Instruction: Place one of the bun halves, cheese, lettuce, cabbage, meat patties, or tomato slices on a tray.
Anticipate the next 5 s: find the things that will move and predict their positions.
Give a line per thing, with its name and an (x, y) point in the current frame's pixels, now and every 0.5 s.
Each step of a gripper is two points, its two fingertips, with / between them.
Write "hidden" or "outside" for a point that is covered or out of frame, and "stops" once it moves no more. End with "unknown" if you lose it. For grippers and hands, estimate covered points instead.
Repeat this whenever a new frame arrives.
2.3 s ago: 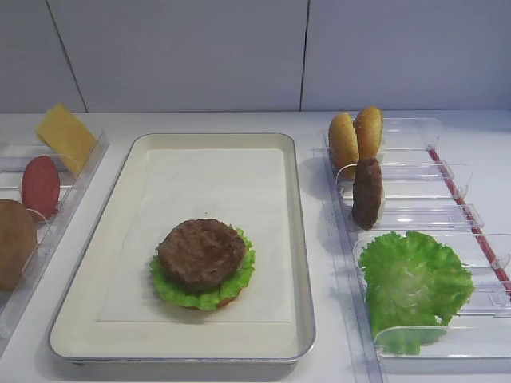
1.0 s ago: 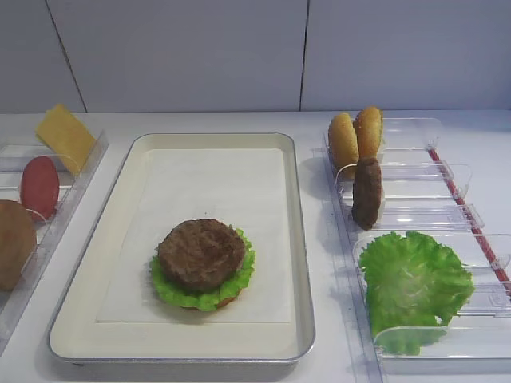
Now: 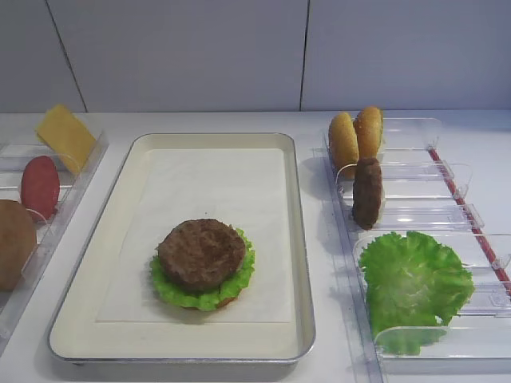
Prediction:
yellow cheese slice: (66, 139) (66, 139) (66, 139) (66, 139) (66, 139) (68, 135) (64, 119) (60, 103) (55, 83) (54, 69) (111, 132)
robot's left gripper: outside (37, 71)/(67, 74) (34, 80)/(62, 81) (55, 91)/(80, 90) (58, 106)/(83, 106) (61, 110)/(86, 110) (68, 111)/(79, 111) (72, 104)/(72, 104) (48, 39)/(49, 39) outside (86, 113)/(86, 112)

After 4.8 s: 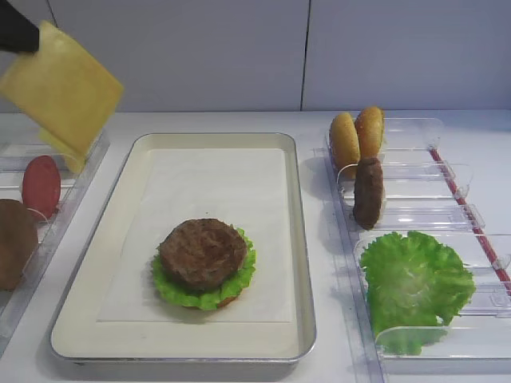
yellow cheese slice: (62, 89) (162, 176) (194, 197) (224, 219) (210, 236) (201, 243) (196, 245) (192, 246) (196, 252) (199, 255) (199, 255)
robot's left gripper: (40, 40)/(40, 40) (140, 130)/(140, 130) (201, 159)/(201, 159) (203, 189)/(203, 189) (181, 210)/(181, 210) (171, 217)/(171, 217) (154, 216)/(154, 216) (161, 225)/(161, 225) (164, 236)/(171, 234) (149, 191)/(195, 186) (122, 120)/(162, 147)

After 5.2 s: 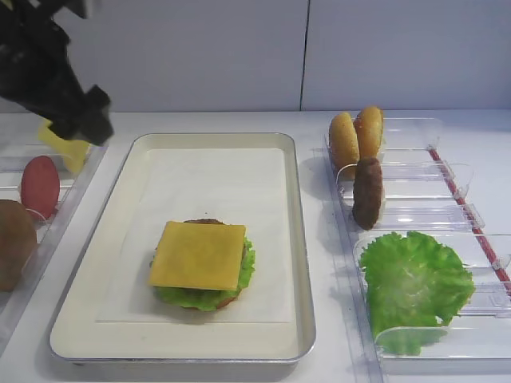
robot's left gripper: (46, 91)/(92, 125) outside outside outside outside outside outside outside stops

